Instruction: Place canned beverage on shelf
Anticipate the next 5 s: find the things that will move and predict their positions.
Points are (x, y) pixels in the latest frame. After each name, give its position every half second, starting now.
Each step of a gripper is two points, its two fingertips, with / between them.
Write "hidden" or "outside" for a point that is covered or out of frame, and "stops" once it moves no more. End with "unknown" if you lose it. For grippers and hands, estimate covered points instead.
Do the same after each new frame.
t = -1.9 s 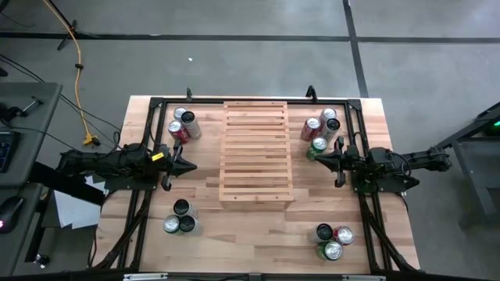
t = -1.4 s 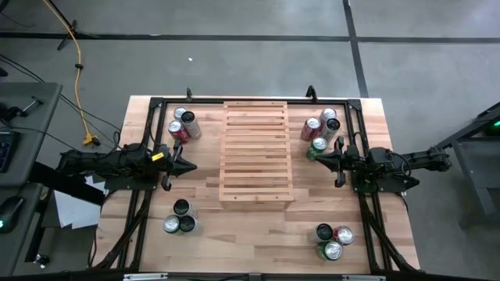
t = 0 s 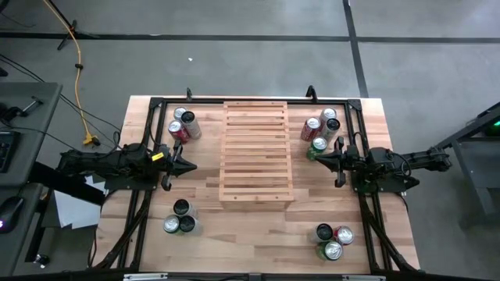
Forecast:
robot's left gripper: (197, 168)/(197, 168) (197, 168)/(197, 168) (197, 168)/(197, 168) (197, 168)/(197, 168) (197, 168)/(197, 168) (197, 168)/(197, 168) (197, 167)/(197, 167) (197, 166)/(197, 166) (187, 149)/(187, 149) (190, 132)/(191, 134) (192, 102)/(196, 105)

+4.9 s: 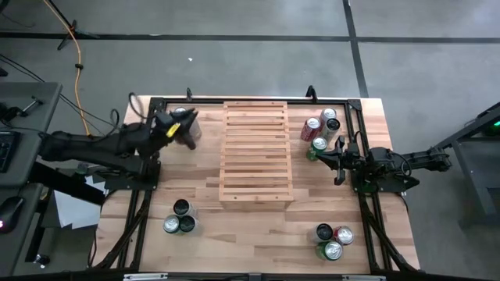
robot's left gripper: (195, 108)/(198, 110) (185, 100)/(197, 106) (180, 107)/(194, 112) (172, 111)/(187, 117) (163, 122)/(177, 128) (169, 123)/(183, 129) (173, 123)/(186, 128) (174, 123)/(187, 129) (175, 123)/(187, 129) (172, 127)/(183, 132) (173, 129)/(183, 135)

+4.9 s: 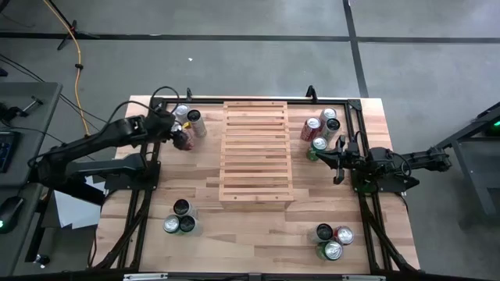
red soda can: (185, 137) (191, 143) (209, 119) (217, 110) (226, 102) (231, 95) (229, 97) (230, 104) stops
robot's left gripper: (173, 128)/(183, 134) (182, 130)/(190, 138) (197, 106)/(205, 116) (220, 86)/(229, 98) (224, 82)/(232, 94) (226, 84)/(234, 95) (223, 84)/(232, 95) (224, 89)/(232, 101) (225, 90)/(234, 103) (225, 87)/(235, 101) (218, 79)/(229, 94)

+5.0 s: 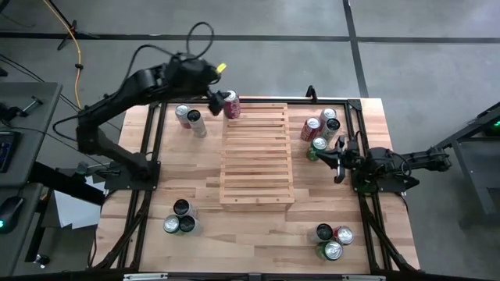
robot's left gripper: (218, 79)/(229, 94) (214, 114)/(218, 134) (215, 141)/(214, 162) (216, 159)/(212, 180) (216, 161)/(213, 182) (216, 164)/(212, 184) stops
robot's right gripper: (316, 153)/(316, 153) (337, 137)/(337, 137) (319, 114)/(319, 113) (315, 106)/(327, 99) (311, 110)/(324, 103) (309, 122)/(320, 114) (307, 124)/(318, 115) (309, 125)/(319, 116) (315, 127)/(326, 120) (310, 121)/(322, 115) (306, 117)/(318, 111)

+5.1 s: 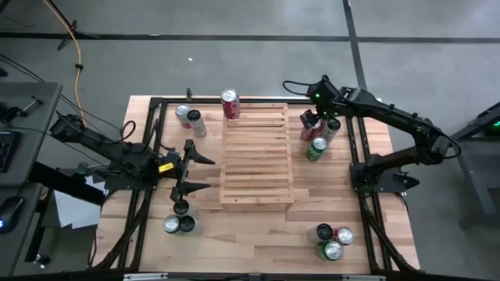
robot's right gripper: (306, 116)/(317, 110) (306, 117)/(317, 110) (307, 118)/(319, 110) (308, 121)/(321, 112) (307, 127)/(319, 116) (306, 129)/(318, 119) (308, 129)/(321, 121) (308, 128)/(322, 120) (307, 129)/(321, 122) (306, 131)/(320, 124) (302, 130)/(316, 123)

